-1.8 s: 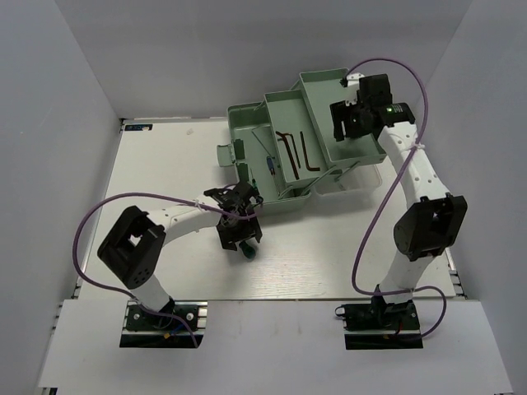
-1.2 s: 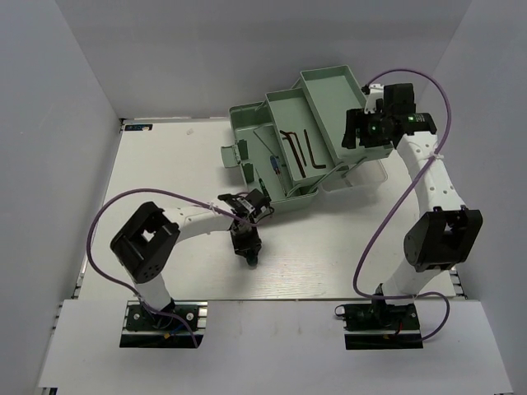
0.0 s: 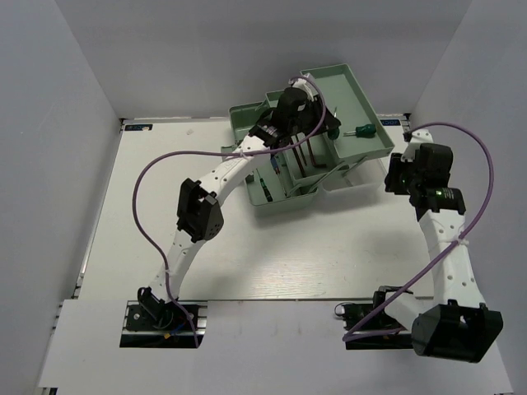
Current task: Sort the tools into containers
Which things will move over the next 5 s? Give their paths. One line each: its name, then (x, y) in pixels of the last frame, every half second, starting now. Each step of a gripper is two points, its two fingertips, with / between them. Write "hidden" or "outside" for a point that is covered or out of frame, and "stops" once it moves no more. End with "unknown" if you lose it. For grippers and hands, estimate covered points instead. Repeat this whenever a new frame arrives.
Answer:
green cantilever toolbox with clear lid: (306, 145) (306, 145) (306, 145) (306, 145) (306, 145) (304, 145) (298, 140) stops
stubby green screwdriver: (333, 128) (341, 130) (360, 142) (376, 142) (376, 142) (375, 143) (366, 145) (359, 147) stops
stubby green screwdriver: (362, 131) (360, 128) (359, 127) (359, 127) (359, 127) (358, 127) (350, 128) (346, 130) stops
robot's left gripper: (333, 126)/(340, 123) (342, 125)/(347, 122) (326, 122)/(344, 115) (294, 161)/(303, 166) (297, 193)/(312, 207) (326, 196)/(339, 214) (342, 191)/(353, 213) (345, 190)/(355, 212) (343, 187)/(352, 208) (344, 173)/(354, 195) (346, 187)/(349, 195)
robot's right gripper: (388, 179)/(397, 180) (385, 188)/(400, 190) (386, 187)/(402, 192) (382, 187)/(394, 197) (379, 173)/(388, 184) (381, 180)/(382, 181) (370, 184)/(371, 184) (356, 183)/(370, 192) (374, 184)/(391, 193) (376, 196)/(393, 206) (377, 195)/(394, 205)

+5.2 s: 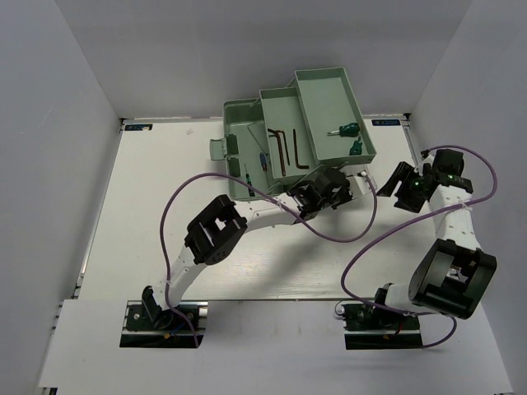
green cantilever toolbox with clear lid: (295, 138) (290, 144) (286, 147) (281, 149) (277, 150) (278, 149) (277, 149) (274, 148) (269, 146) (257, 146) (245, 156)
stubby green screwdriver: (356, 147) (353, 150) (346, 153) (331, 154) (318, 152) hidden (307, 157) (299, 159) (291, 162) (275, 170) (258, 177)
stubby green screwdriver: (346, 130) (340, 133) (335, 137) (322, 137) (305, 137) (297, 139) (296, 139) (287, 141) (280, 144) (264, 151) (251, 160)
robot's left gripper: (347, 189)/(347, 190) (348, 192)/(348, 192) (341, 195)/(341, 195) (338, 191)/(338, 191) (333, 184)/(333, 184) (329, 159)/(341, 173) (240, 122)/(275, 128) (180, 208)/(204, 195) (188, 218)/(205, 202) (193, 202)/(209, 186) (192, 198)/(208, 182)
robot's right gripper: (379, 194)/(395, 204) (380, 195)/(396, 205) (379, 195)/(393, 204) (355, 191)/(357, 191) (339, 174)/(340, 174) (332, 166)/(332, 166) (332, 166)/(332, 166) (332, 162)/(333, 162) (326, 162)/(326, 162) (307, 147)/(307, 147) (286, 161)/(287, 160)

